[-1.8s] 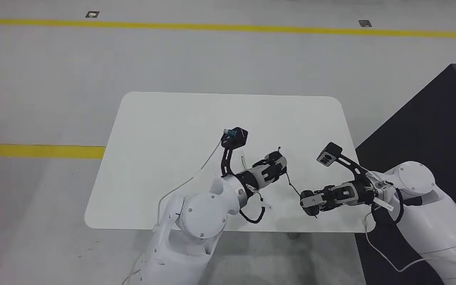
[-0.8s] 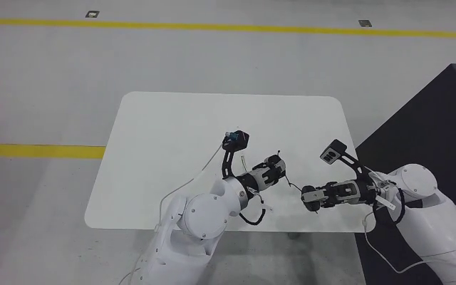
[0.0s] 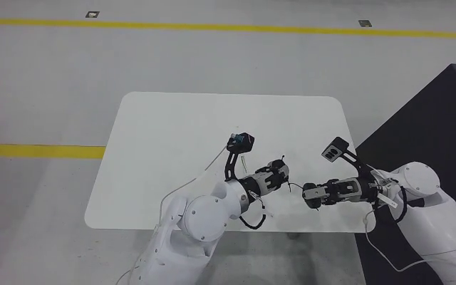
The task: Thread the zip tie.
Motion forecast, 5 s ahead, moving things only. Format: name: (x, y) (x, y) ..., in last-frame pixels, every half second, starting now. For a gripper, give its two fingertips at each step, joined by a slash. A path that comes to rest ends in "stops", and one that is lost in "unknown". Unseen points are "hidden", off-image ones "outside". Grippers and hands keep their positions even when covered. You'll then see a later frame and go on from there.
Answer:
black zip tie: (285, 174) (289, 172) (301, 159) (312, 146) stops
black zip tie: (306, 193) (304, 196) (314, 181) (324, 167) stops
robot's left gripper: (288, 168)/(288, 168) (270, 168)/(299, 164) (244, 156)/(275, 137) (242, 156)/(272, 136) (242, 156)/(272, 136) (245, 148)/(292, 160) (274, 160)/(326, 190) (283, 155)/(316, 169) (296, 158)/(317, 168) (306, 160)/(319, 166) (312, 161)/(313, 161)
robot's right gripper: (302, 196)/(301, 196) (300, 200)/(300, 201) (324, 179)/(324, 179) (325, 172)/(324, 172) stops

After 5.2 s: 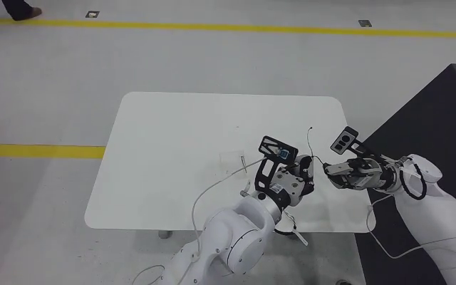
black zip tie: (311, 147) (316, 149) (319, 154) (318, 156) (314, 153) (297, 149) (274, 147) (252, 147) (234, 156) (234, 162) (233, 168)
black zip tie: (326, 167) (332, 159) (341, 151) (347, 148) (341, 149) (319, 150) (291, 147) (265, 147) (244, 157) (243, 161) (242, 166)
robot's left gripper: (313, 162)/(313, 162) (310, 165)/(311, 165) (307, 164)/(308, 164) (305, 164)/(306, 164) (306, 164)/(306, 164) (291, 154)/(292, 154) (258, 158)/(259, 158) (256, 161)/(257, 161) (229, 167)/(229, 167) (237, 171)/(237, 171) (226, 175)/(247, 170)
robot's right gripper: (325, 172)/(324, 172) (331, 162)/(331, 162) (342, 155)/(341, 155) (351, 148)/(351, 149) (352, 150)/(351, 150) (349, 141)/(329, 162) (370, 127)/(328, 170) stops

